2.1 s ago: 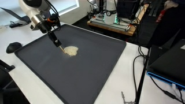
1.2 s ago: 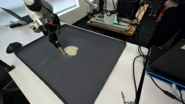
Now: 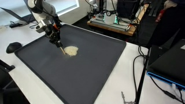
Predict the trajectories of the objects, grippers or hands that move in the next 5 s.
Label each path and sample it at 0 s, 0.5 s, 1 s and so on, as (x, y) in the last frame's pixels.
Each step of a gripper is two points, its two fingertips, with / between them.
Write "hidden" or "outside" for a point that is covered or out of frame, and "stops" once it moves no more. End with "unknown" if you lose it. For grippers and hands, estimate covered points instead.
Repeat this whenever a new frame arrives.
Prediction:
wooden stick: (62, 49) (63, 48) (63, 46) (63, 44) (62, 42) (62, 39) (63, 36) (63, 35) (65, 34) (69, 37) (71, 41)
gripper: (60, 47)/(61, 46) (61, 46)/(62, 45) (62, 44)/(63, 43) (61, 42)/(61, 41) (60, 39)/(61, 38) (61, 36)/(62, 35) (61, 32)/(63, 32) (60, 29)/(62, 29) (63, 30)/(65, 30) (68, 33)/(69, 33) (69, 38)/(71, 38)

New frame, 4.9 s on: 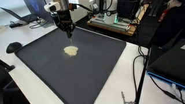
wooden stick: (71, 40) (71, 44) (71, 46) (71, 47) (71, 47) (70, 46) (69, 45) (69, 44) (68, 42) (69, 41) (73, 43)
gripper: (69, 36)/(71, 36) (69, 41)/(70, 41) (69, 43)/(70, 44) (69, 44)/(70, 44) (69, 44)/(70, 44) (69, 43)/(70, 43) (67, 42)/(69, 43) (67, 41)/(68, 41) (65, 37)/(66, 37) (66, 37)/(68, 37) (72, 39)/(74, 39)

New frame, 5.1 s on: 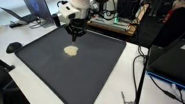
wooden stick: (73, 43) (77, 46) (80, 49) (81, 51) (80, 53) (76, 52) (70, 48) (63, 44) (59, 43) (58, 43) (57, 45)
gripper: (73, 39)/(75, 39) (78, 43)/(80, 43) (82, 47)/(83, 47) (83, 51)/(85, 51) (82, 53)/(83, 53) (75, 50)/(77, 50) (68, 45)/(69, 45) (60, 41)/(62, 41) (56, 39)/(57, 39) (55, 41)/(56, 41) (55, 42)/(56, 42)

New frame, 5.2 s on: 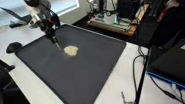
wooden stick: (57, 45) (59, 44) (61, 42) (62, 40) (64, 38) (65, 37) (66, 37) (68, 37) (69, 37) stops
gripper: (56, 42)/(56, 42) (57, 41)/(58, 40) (59, 40)/(60, 40) (61, 38)/(62, 37) (63, 36)/(64, 35) (65, 34)/(66, 34) (64, 34)/(65, 33) (66, 35)/(67, 35) (67, 33)/(69, 33) stops

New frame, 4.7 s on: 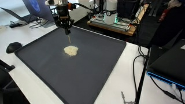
wooden stick: (69, 38) (70, 38) (72, 34) (69, 38) (66, 41) (65, 42) (65, 43) (65, 44) stops
gripper: (67, 34)/(69, 33) (69, 34)/(70, 34) (70, 30)/(71, 30) (67, 34)/(68, 34) (64, 37)/(65, 37) (63, 39)/(64, 39) (64, 40)/(65, 41) (64, 42)/(65, 42) stops

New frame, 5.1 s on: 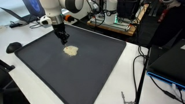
wooden stick: (66, 45) (59, 44) (3, 40) (47, 36) (66, 38) (72, 42) (76, 46) (77, 46) (77, 44) (76, 47) (76, 51)
pile of rice grains: (71, 51) (67, 51) (17, 52) (57, 51) (71, 51) stops
gripper: (64, 43)/(65, 43) (61, 40)/(62, 41) (58, 35)/(59, 36) (59, 30)/(60, 31) (65, 33)/(66, 34) (70, 39)/(72, 40) (77, 44)/(78, 44) (76, 45)/(78, 45) (77, 42)/(79, 43) (79, 44)/(81, 45) (76, 50)/(77, 51)

